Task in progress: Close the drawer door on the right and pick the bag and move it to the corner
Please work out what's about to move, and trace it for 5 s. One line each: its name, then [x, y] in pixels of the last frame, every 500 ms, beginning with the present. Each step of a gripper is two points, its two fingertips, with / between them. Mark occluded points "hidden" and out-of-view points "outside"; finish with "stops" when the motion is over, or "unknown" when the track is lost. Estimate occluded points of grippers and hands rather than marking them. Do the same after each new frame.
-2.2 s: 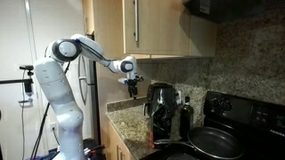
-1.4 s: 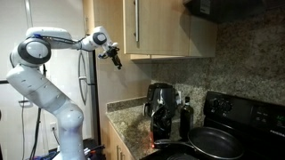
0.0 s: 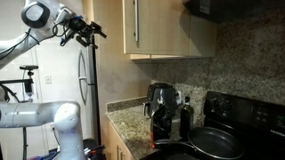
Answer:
light wooden cabinet door with metal handle: [156, 28] [156, 28] [156, 28] [156, 28] [156, 28] [156, 28] [155, 28] [155, 28] [159, 28] [163, 28] [164, 28]
gripper: [98, 46]/[106, 36] [86, 40]/[96, 23] [94, 42]/[102, 25] [104, 44]/[112, 29] [88, 32]/[93, 7] [98, 31]/[103, 8] [127, 28]/[139, 13] [122, 31]/[134, 22] [107, 46]/[118, 43] [107, 67]/[120, 64] [120, 70]/[132, 66]

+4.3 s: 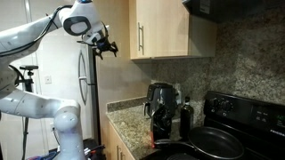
light wooden cabinet door with metal handle: [162, 28] [164, 28] [165, 28] [167, 28] stops
gripper: [104, 59]/[116, 56] [107, 67]/[120, 63] [137, 72]/[148, 67] [145, 73]/[155, 66] [164, 77]/[172, 67] [164, 90]/[175, 81] [165, 90]/[175, 82] [163, 90]/[174, 82] [160, 95]/[171, 88] [158, 97]/[170, 91] [158, 98]/[170, 92]

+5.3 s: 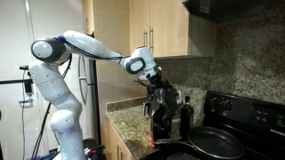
black and red bag: [161, 126] [161, 126] [161, 126] [161, 126] [160, 126] [157, 124] [151, 118] [139, 115] [136, 115] [125, 106] [127, 106]
gripper: [156, 98]/[168, 94] [156, 99]/[168, 95] [160, 103]/[171, 101] [163, 104]/[170, 104] [159, 107]/[160, 107] [158, 106]/[159, 106] [151, 95]/[151, 95] [142, 93]/[142, 93] [133, 95]/[134, 95] [125, 88]/[125, 88] [125, 90]/[125, 90]

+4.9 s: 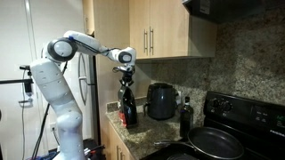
black and red bag: [127, 108] [126, 102] [127, 104] [138, 105] [139, 103] [140, 101] [141, 98] [142, 96] stops
gripper: [125, 90]/[126, 90] [125, 85]/[125, 85] [129, 88]/[129, 88] [141, 91]/[141, 91] [139, 90]/[140, 90] [138, 88]/[138, 88] [142, 88]/[142, 88] [145, 86]/[145, 86] [148, 79]/[152, 79] [153, 83]/[160, 82] [141, 80]/[149, 81]

